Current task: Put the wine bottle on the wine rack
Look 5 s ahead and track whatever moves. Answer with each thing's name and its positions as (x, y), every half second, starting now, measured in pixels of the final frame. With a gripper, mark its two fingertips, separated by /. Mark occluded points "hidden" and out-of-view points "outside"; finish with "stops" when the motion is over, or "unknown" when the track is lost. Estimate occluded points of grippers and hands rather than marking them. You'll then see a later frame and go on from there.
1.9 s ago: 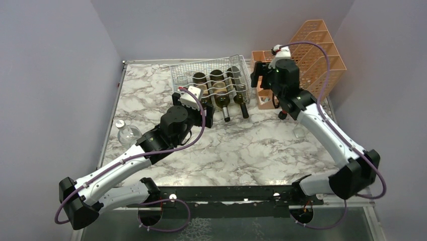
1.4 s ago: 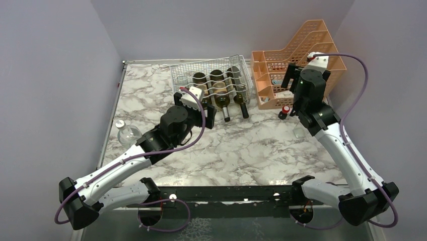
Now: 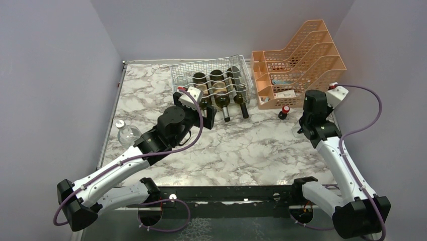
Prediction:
slim clear glass bottle: (304, 128) (299, 116) (275, 115) (259, 121) (256, 121) (256, 114) (256, 108) (257, 101) (257, 100) (256, 99) (255, 94)
robot's left gripper: (195, 101)/(216, 109) (204, 101)/(224, 112) (226, 109)/(240, 124) (241, 121)/(250, 137) (246, 127)/(252, 138) (245, 124)/(250, 136) (244, 106)/(246, 119) (253, 91)/(250, 101) (254, 92)/(248, 101) (254, 92)/(248, 102) (255, 88)/(247, 104)
robot's right gripper: (318, 105)/(323, 109) (313, 96)/(319, 99) (283, 95)/(288, 94) (262, 106)/(265, 105) (259, 107)/(261, 105) (259, 107)/(265, 102) (268, 105)/(278, 98) (263, 111)/(272, 103) (259, 115)/(268, 108) stops

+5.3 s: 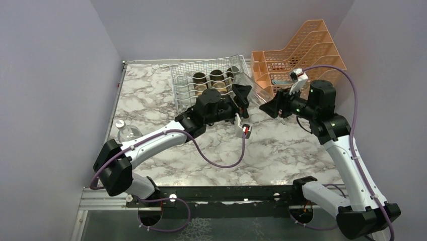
slim clear glass bottle: (254, 91) (245, 86) (235, 81) (225, 76) (221, 75) stops
robot's left gripper: (252, 88)/(246, 105) (225, 76)/(241, 95) (191, 74)/(216, 83) (176, 77)/(202, 86) (175, 79)/(201, 88) (176, 79)/(201, 88) (176, 79)/(201, 87) (163, 69)/(191, 76) (143, 63)/(173, 70) stops
robot's right gripper: (262, 106)/(270, 103) (258, 98)/(266, 96) (237, 90)/(246, 89) (225, 86)/(235, 87) (220, 84)/(230, 85) (218, 85)/(227, 86) (214, 80)/(229, 83) (204, 83)/(217, 81) (154, 118)/(164, 109) (124, 135)/(132, 121) (115, 136)/(120, 125)

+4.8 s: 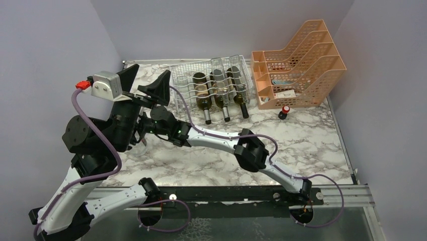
wide clear bottle with silver cap: (135, 140) (135, 140) (156, 142) (173, 144) (185, 144) (190, 146) (192, 148) (192, 148) (191, 148) (191, 149) (188, 152)
robot's left gripper: (140, 64)/(170, 70) (141, 65)/(171, 71) (143, 65)/(173, 71) (159, 68)/(187, 74) (173, 79)/(197, 84) (171, 122)/(190, 122) (169, 136)/(188, 134) (170, 138)/(188, 135) (170, 138)/(188, 135) (170, 138)/(188, 135) (164, 135)/(182, 130)
robot's right gripper: (118, 139)/(125, 125) (121, 129)/(123, 124) (145, 131)/(149, 126) (169, 136)/(172, 131) (200, 144)/(203, 139) (210, 149)/(213, 145) (216, 159)/(219, 155) (216, 159)/(219, 155) (207, 157)/(216, 147) (209, 158)/(216, 143) (210, 164)/(214, 151)

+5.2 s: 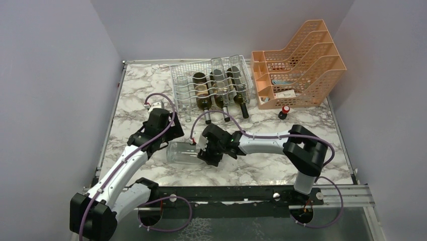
wide clear bottle with silver cap: (187, 154) (187, 151) (192, 151) (196, 140) (200, 114) (204, 85) (203, 74) stops
robot's left gripper: (163, 135)/(181, 130) (163, 137)/(181, 131) (162, 131)/(181, 126) (157, 123)/(176, 117) (146, 112)/(166, 106) (157, 116)/(178, 113) (161, 119)/(181, 117) (159, 114)/(179, 112) (159, 114)/(180, 111) (159, 113)/(179, 112) (153, 106)/(175, 105)
robot's right gripper: (207, 164)/(210, 153) (205, 160)/(206, 155) (210, 162)/(212, 156) (216, 157)/(218, 151) (216, 130)/(220, 125) (210, 102)/(216, 100) (204, 97)/(209, 97) (201, 97)/(207, 97) (200, 95)/(207, 95) (197, 89)/(211, 90) (225, 99)/(241, 99)

